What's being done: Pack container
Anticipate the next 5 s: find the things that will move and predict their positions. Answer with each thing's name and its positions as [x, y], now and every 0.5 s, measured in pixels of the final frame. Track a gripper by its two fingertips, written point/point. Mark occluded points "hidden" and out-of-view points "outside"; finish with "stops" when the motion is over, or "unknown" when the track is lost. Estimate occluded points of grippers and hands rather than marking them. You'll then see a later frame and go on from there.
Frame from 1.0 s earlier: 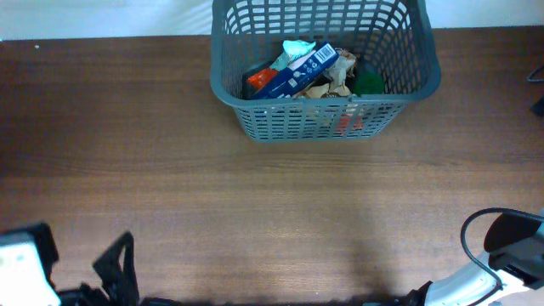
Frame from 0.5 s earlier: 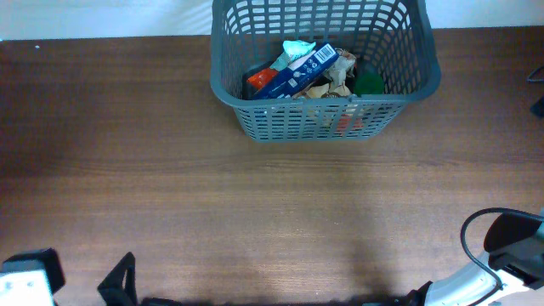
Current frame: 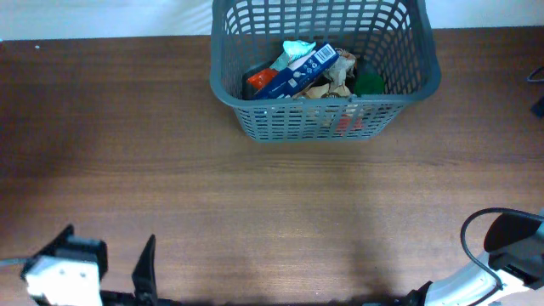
robot's left gripper: [81, 229]/[152, 236] [116, 214]/[177, 222] [143, 200]/[194, 211] [157, 195]/[203, 203] [147, 197]/[193, 200] stops
robot's right gripper: [542, 120]/outside [542, 120]/outside [542, 120]/outside [542, 120]/outside [542, 120]/outside [542, 120]/outside [542, 120]/outside outside outside [481, 122]/[541, 144] [427, 169]/[479, 176]

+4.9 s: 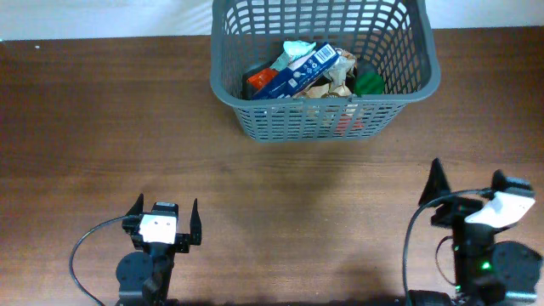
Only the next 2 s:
robot's right gripper: [435, 162]/[488, 171] [403, 179]/[452, 180] [397, 183]/[444, 183] [390, 186]/[435, 185] [390, 186]/[436, 185]

